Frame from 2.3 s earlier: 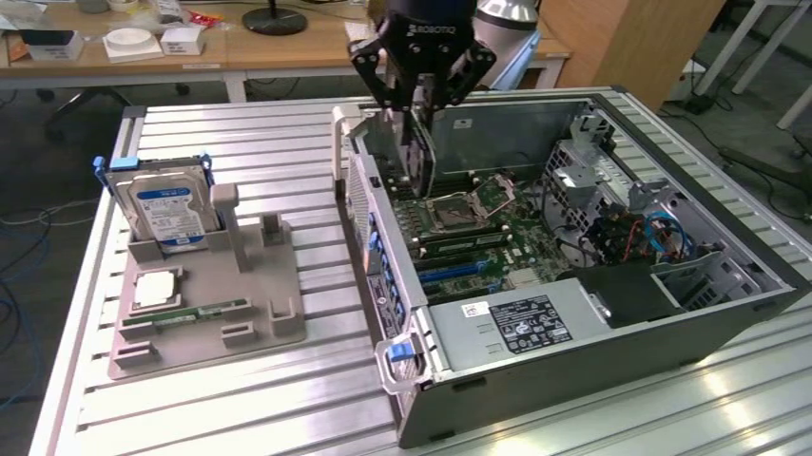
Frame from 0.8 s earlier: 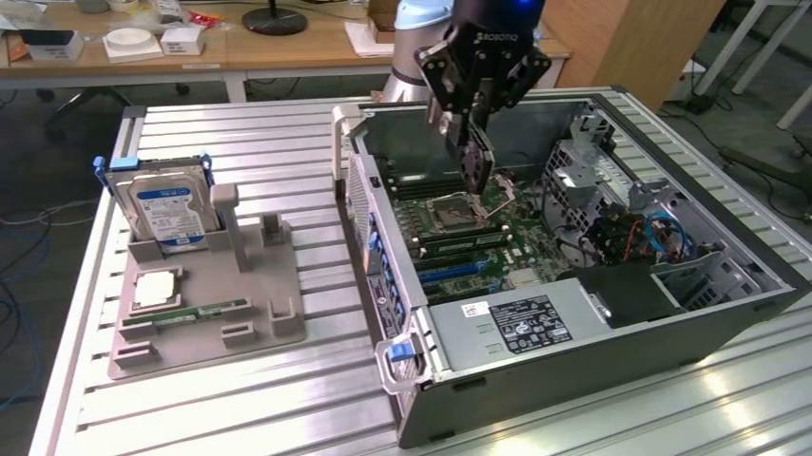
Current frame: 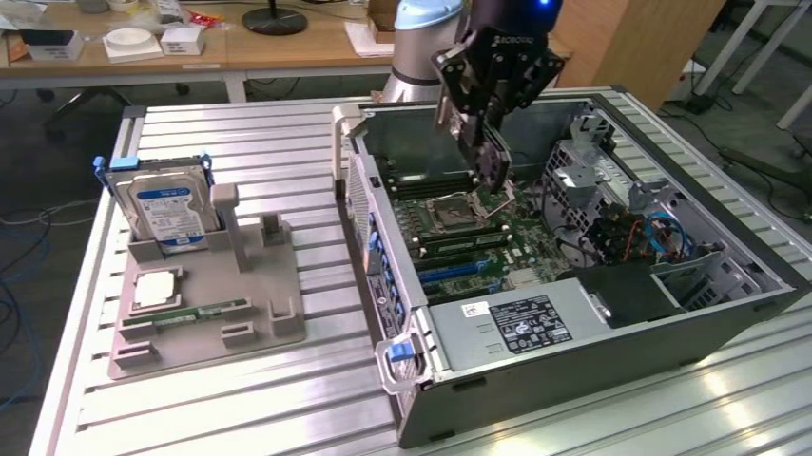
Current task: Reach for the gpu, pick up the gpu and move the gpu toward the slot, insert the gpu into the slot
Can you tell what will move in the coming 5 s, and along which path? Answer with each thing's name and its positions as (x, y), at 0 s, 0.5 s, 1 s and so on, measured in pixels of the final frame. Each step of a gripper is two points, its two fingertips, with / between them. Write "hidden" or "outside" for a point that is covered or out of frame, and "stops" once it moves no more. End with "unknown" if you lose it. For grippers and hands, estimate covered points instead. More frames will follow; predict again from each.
graphics card: (482, 141) (497, 141) (516, 139) (524, 139) (534, 138) (546, 137) (554, 137) stops
gripper: (485, 141)/(471, 143) (500, 141)/(488, 143) (516, 141)/(504, 142) (530, 141)/(518, 143) (537, 143)/(525, 144) (555, 142)/(543, 144) (564, 142)/(552, 143) stops

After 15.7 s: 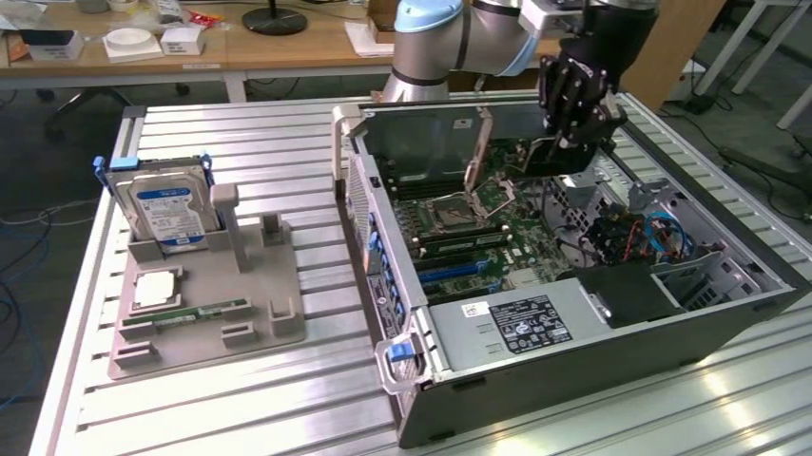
graphics card: (533, 157) (527, 158) (521, 160) (515, 161) (509, 163) (505, 165) (503, 168) (499, 174) (494, 180) (491, 184) (487, 188)
gripper: (548, 150)/(554, 159) (541, 152)/(547, 161) (531, 154)/(538, 163) (529, 156)/(536, 165) (523, 158)/(529, 166) (520, 159)/(527, 167) (519, 160)/(526, 169) (516, 167)/(523, 176) (512, 173)/(518, 182) (507, 177)/(513, 186) (507, 180)/(513, 189)

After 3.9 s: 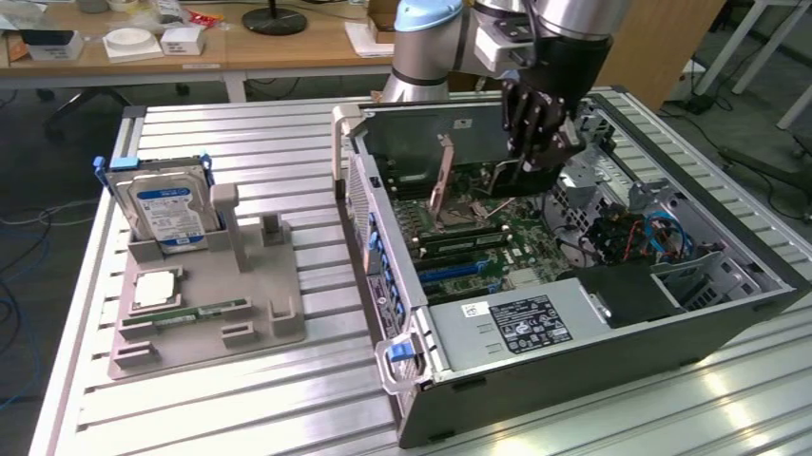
graphics card: (495, 179) (491, 183) (488, 188) (485, 192) (482, 196) (480, 200) (473, 206) (470, 212) (470, 216) (470, 221) (469, 225)
gripper: (513, 172)/(519, 181) (507, 176)/(513, 185) (506, 179)/(512, 188) (507, 184)/(512, 194) (499, 188)/(505, 198) (499, 194)/(505, 203) (491, 200)/(497, 209) (487, 205)/(493, 215) (485, 211)/(491, 221) (484, 216)/(489, 226) (484, 219)/(489, 228)

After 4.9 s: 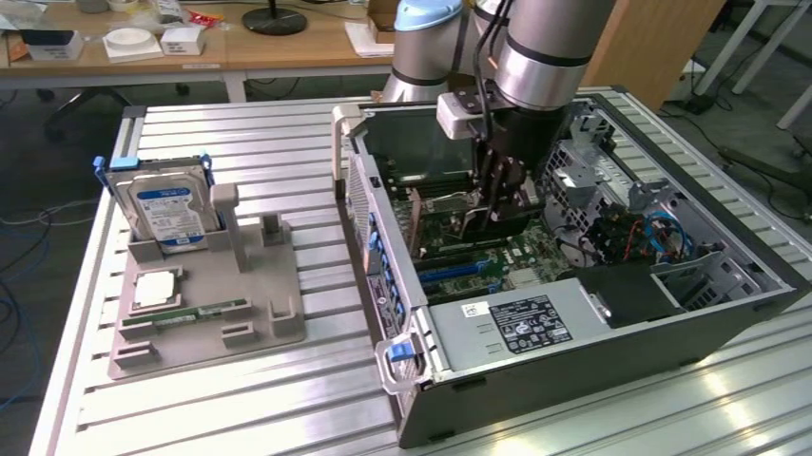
graphics card: (469, 224) (469, 227) (469, 231) (468, 234) (464, 238) (462, 243) (461, 246) (459, 247) (457, 249) (455, 251) (452, 254)
gripper: (484, 219)/(489, 228) (483, 219)/(489, 229) (484, 223)/(489, 233) (482, 229)/(487, 238) (477, 232)/(482, 241) (476, 236)/(481, 245) (470, 239)/(475, 249) (469, 242)/(473, 251) (467, 243)/(472, 252) stops

